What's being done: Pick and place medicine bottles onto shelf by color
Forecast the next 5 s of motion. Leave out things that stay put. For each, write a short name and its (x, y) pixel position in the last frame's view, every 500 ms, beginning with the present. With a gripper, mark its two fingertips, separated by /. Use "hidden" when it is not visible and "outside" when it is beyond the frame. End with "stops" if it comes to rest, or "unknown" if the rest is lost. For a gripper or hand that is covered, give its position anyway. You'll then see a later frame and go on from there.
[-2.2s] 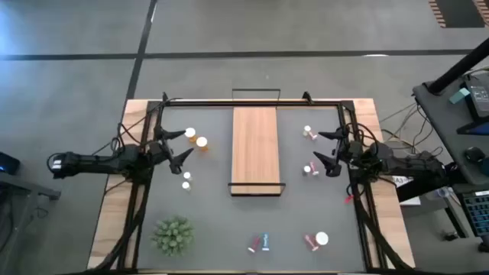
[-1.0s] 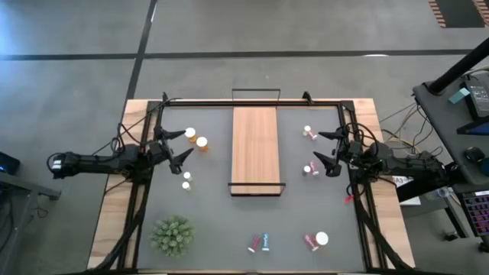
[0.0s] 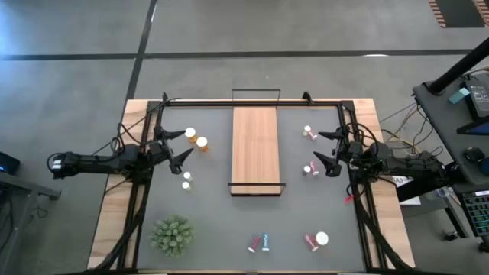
left gripper: (186, 131)/(194, 148) (186, 131)/(194, 148) (186, 131)/(194, 148) (186, 131)/(194, 148) (186, 131)/(194, 148) (186, 131)/(194, 148) (186, 132)/(194, 148) (187, 132)/(193, 147) (187, 131)/(192, 145) (180, 124)/(188, 135) (173, 116)/(183, 125)

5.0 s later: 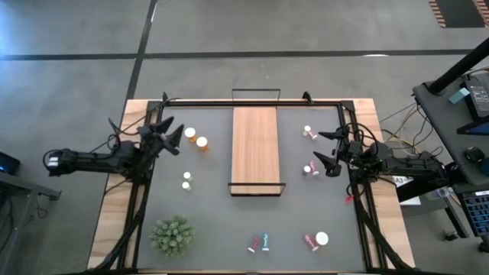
orange medicine bottle with white cap: (202, 144) (202, 144) (202, 144) (202, 144) (202, 144) (202, 144) (202, 144) (202, 144) (202, 144) (205, 142) (212, 138)
left gripper: (173, 116)/(183, 125) (182, 111)/(197, 116) (192, 112)/(209, 115) (203, 113)/(220, 117) (198, 121)/(216, 120) (192, 132)/(208, 124) (195, 144)/(211, 136) (196, 146)/(210, 138) (196, 146)/(208, 140) (200, 144)/(211, 139) (207, 140)/(218, 136)

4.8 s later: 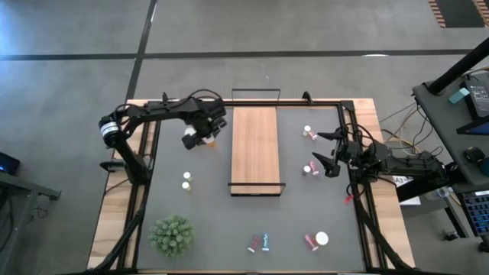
orange medicine bottle with white cap: (209, 140) (217, 136) (224, 131) (228, 128) hidden hidden hidden hidden hidden hidden hidden
left gripper: (204, 142)/(215, 137) (211, 138)/(222, 134) (218, 132)/(230, 130) (224, 124)/(234, 127) (228, 116)/(237, 123) (228, 117)/(237, 124) (230, 119)/(238, 126) (231, 121)/(239, 128) stops

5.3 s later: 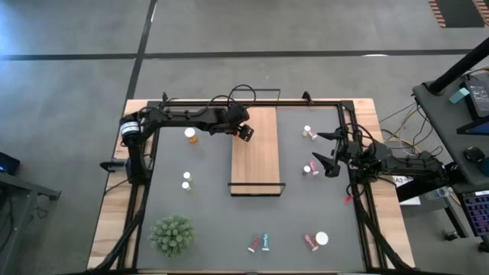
left gripper: (233, 122)/(241, 129) (233, 122)/(244, 129) (234, 121)/(246, 128) (236, 121)/(247, 128) (240, 118)/(250, 125) (242, 118)/(250, 124) (242, 117)/(251, 124) (241, 117)/(251, 126) (239, 118)/(250, 127) stops

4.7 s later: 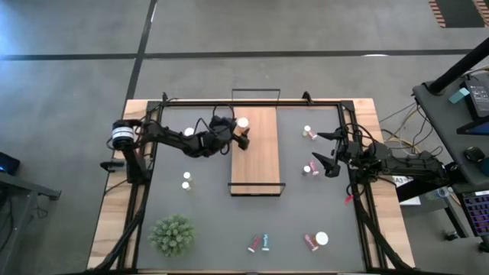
orange medicine bottle with white cap: (242, 125) (243, 125) (245, 124) (249, 122) (253, 121) (261, 118) (261, 117) (261, 115) (258, 114) stops
left gripper: (237, 120)/(249, 128) (237, 120)/(250, 129) (240, 119)/(252, 128) (244, 118)/(255, 126) (248, 116)/(258, 125) (256, 113)/(266, 121) (257, 112)/(267, 119) (256, 110)/(266, 118) (253, 109)/(263, 116) stops

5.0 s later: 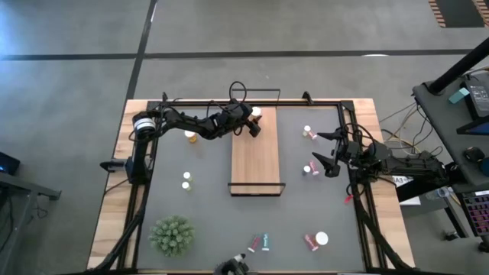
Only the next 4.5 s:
amber medicine bottle with white cap: (191, 135) (191, 135) hidden hidden hidden hidden (191, 135) (196, 133) (202, 130) (209, 128)
left gripper: (251, 108)/(261, 116) (249, 106)/(262, 115) (234, 111)/(247, 121) (201, 128)/(216, 135) (187, 134)/(203, 140) (186, 134)/(201, 139) (185, 134)/(198, 138) (190, 132)/(202, 136) (197, 129)/(208, 134) (203, 125)/(214, 131)

